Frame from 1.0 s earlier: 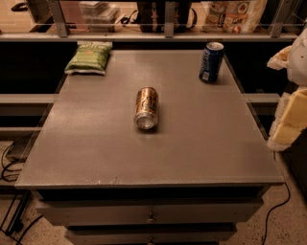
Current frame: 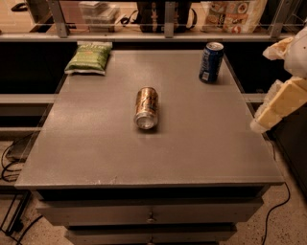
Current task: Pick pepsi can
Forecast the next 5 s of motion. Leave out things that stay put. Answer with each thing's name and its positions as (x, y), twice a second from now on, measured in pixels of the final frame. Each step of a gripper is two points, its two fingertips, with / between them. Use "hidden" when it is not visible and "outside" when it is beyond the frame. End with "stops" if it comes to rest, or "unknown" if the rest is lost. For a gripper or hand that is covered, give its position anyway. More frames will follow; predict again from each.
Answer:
blue pepsi can: (212, 63) (212, 63) (212, 63) (212, 63) (212, 63) (212, 63) (212, 63) (212, 63) (212, 63) (207, 54) (200, 37)
robot gripper: (255, 128)/(264, 54) (244, 110)/(260, 45) (233, 92)/(255, 36) (224, 89)/(251, 39) (215, 86)/(246, 41) (208, 81)/(236, 45) (201, 75)/(226, 50) (196, 69)/(216, 53) (197, 62)/(206, 54) (194, 53)/(201, 45) (187, 38)/(194, 29)

